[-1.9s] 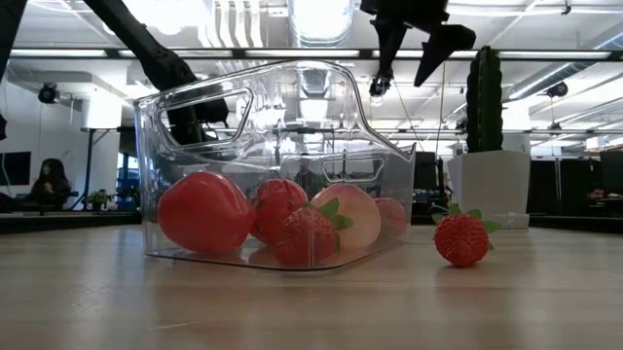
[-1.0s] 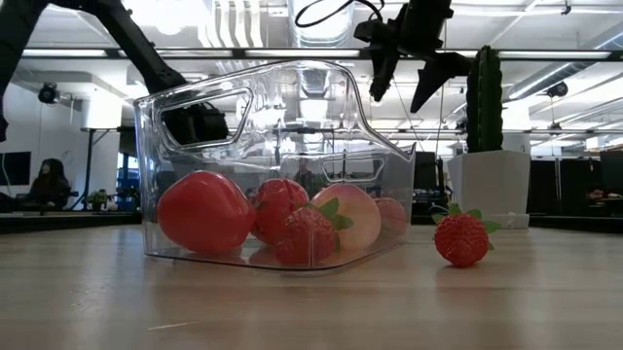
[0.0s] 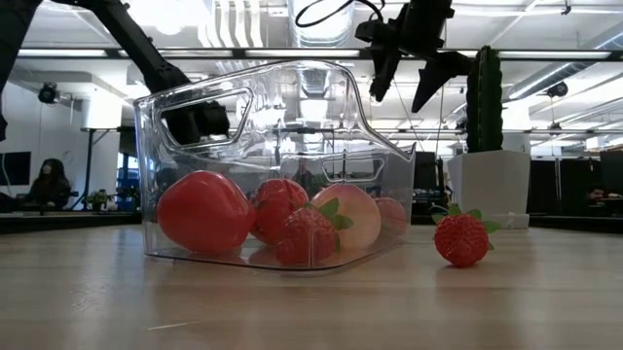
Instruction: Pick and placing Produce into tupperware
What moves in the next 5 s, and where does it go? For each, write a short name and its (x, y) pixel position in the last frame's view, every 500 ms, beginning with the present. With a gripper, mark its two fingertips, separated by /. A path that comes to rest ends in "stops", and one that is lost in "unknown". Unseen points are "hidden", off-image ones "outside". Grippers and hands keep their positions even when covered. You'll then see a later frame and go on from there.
red toy strawberry: (462, 238) (462, 238) (462, 238) (462, 238) (462, 238) (462, 238) (455, 239) (448, 239) (441, 240) (438, 240) (428, 144)
dark green toy produce: hidden hidden (279, 131) (302, 193) stops
robot's left gripper: (195, 208)/(216, 204) (257, 92)/(264, 64) (266, 106)/(278, 65) (279, 74)/outside (194, 96)/(207, 56) (170, 97)/(176, 57) (167, 97)/(170, 58) (162, 100)/(164, 63) stops
robot's right gripper: (380, 101)/(413, 111) (398, 99)/(429, 107) (408, 66)/(438, 82) (536, 30)/(534, 61) (531, 120)/(520, 159) (509, 233)/(485, 226) (449, 246)/(453, 229) (428, 245)/(441, 234) (445, 265)/(451, 258) (438, 260)/(446, 256) (427, 159)/(437, 164)

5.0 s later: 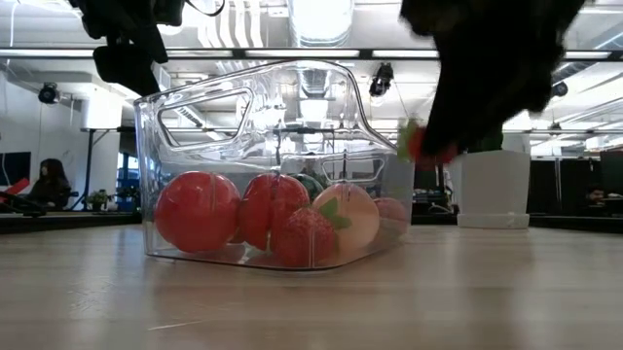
robot's left gripper: (162, 100)/(164, 63) (165, 98)/(168, 60) (167, 98)/(171, 60) (187, 94)/(193, 51) (183, 106)/(207, 67) (190, 85)/(211, 57) (190, 90)/(212, 64) (189, 88)/(211, 62) (189, 88)/(210, 63) (188, 92)/(209, 70) (184, 99)/(206, 80)
robot's right gripper: (427, 159)/(437, 164) (331, 73)/(345, 90) (327, 68)/(359, 92) (352, 113)/(377, 124) (357, 156)/(375, 164) (326, 180)/(344, 187) (322, 205)/(339, 207) (323, 220)/(338, 220) (322, 213)/(333, 214) (319, 89)/(328, 111) (330, 102)/(343, 132)

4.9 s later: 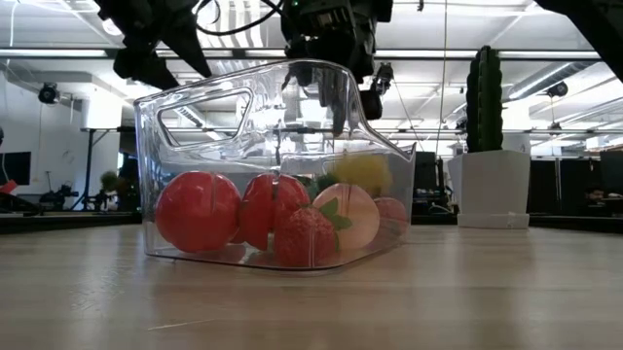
yellow toy bell pepper: (360, 176) (370, 194) stops
robot's left gripper: (186, 97)/(208, 78) (161, 116)/(177, 112) (209, 146)/(223, 153) (212, 180)/(234, 180) (196, 181)/(223, 179) (218, 193)/(233, 186) (214, 215)/(211, 219) (229, 207)/(218, 213) (231, 208)/(218, 213) (232, 211)/(218, 215) (234, 219)/(221, 224)
robot's right gripper: (331, 104)/(344, 133) (311, 57)/(332, 75) (362, 28)/(383, 45) (376, 61)/(395, 73) (379, 69)/(398, 79) (378, 69)/(397, 80) (378, 68)/(396, 79) (379, 69)/(395, 79) (373, 82)/(387, 90) (368, 99)/(381, 105) (363, 98)/(375, 104)

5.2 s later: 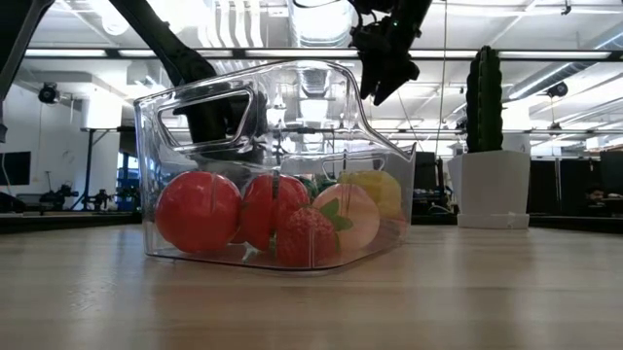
small red toy fruit: hidden hidden hidden (274, 110) (285, 121) hidden hidden hidden hidden hidden hidden
robot's left gripper: (233, 219)/(221, 224) (228, 220)/(222, 223) (264, 157)/(262, 158) (269, 117)/(262, 112) (297, 130)/(299, 115) (278, 127)/(302, 88) (169, 99)/(196, 78) (133, 141)/(157, 122) (212, 141)/(215, 133) (263, 183)/(257, 187) (288, 194)/(282, 199)
robot's right gripper: (363, 98)/(375, 104) (364, 99)/(376, 105) (369, 79)/(382, 87) (376, 20)/(392, 39) outside/(405, 18) outside/(409, 17) (376, 46)/(390, 63) (297, 125)/(319, 138) (310, 76)/(331, 89) (354, 28)/(376, 42) (367, 16)/(391, 29)

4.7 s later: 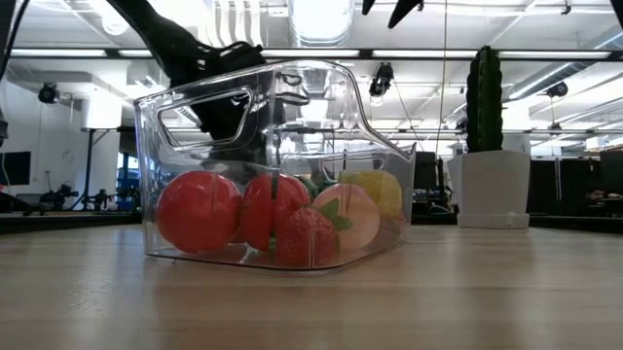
small red toy fruit: hidden hidden hidden hidden hidden hidden (314, 111) (328, 145) hidden hidden hidden
robot's left gripper: (275, 191)/(269, 195) (284, 212)/(277, 217) (290, 212)/(284, 216) (291, 223)/(283, 228) (286, 224)/(283, 227) (288, 137)/(287, 139) (315, 85)/(315, 76) (321, 115)/(326, 100) (289, 134)/(301, 104) (178, 138)/(187, 134) (200, 185)/(218, 185)

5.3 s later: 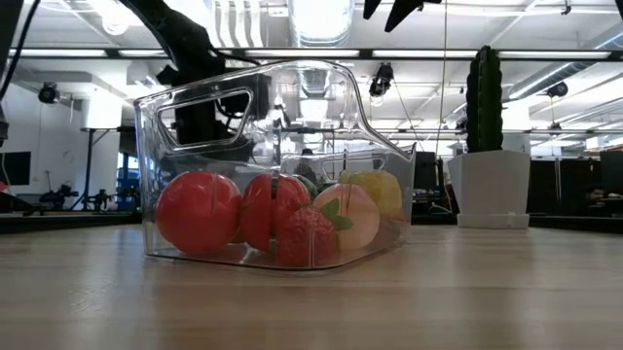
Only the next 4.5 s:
dark red toy fruit: hidden hidden hidden hidden (291, 111) (331, 190) stops
robot's left gripper: (195, 214)/(211, 218) (215, 219)/(231, 220) (222, 224)/(230, 225) (224, 193)/(229, 192) (292, 82)/(296, 68) (273, 116)/(287, 84) (204, 162)/(213, 157) (194, 210)/(210, 209) (196, 225)/(206, 225) (210, 225)/(215, 225)

